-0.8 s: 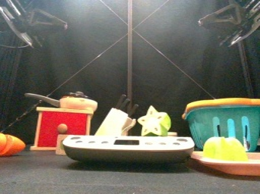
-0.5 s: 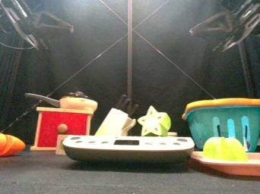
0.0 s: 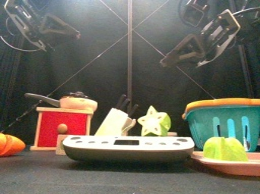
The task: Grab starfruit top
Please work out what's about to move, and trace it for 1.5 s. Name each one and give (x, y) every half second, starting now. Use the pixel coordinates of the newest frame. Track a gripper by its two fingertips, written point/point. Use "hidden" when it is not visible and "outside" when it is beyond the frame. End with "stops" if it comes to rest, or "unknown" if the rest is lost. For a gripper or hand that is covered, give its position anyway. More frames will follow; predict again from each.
left gripper: (78, 36)/(78, 35) (77, 40)/(76, 39) (75, 44)/(74, 42) (74, 46)/(73, 44)
right gripper: (162, 62)/(164, 65) (152, 88)/(168, 84) (147, 108)/(171, 109) (145, 114)/(164, 120)

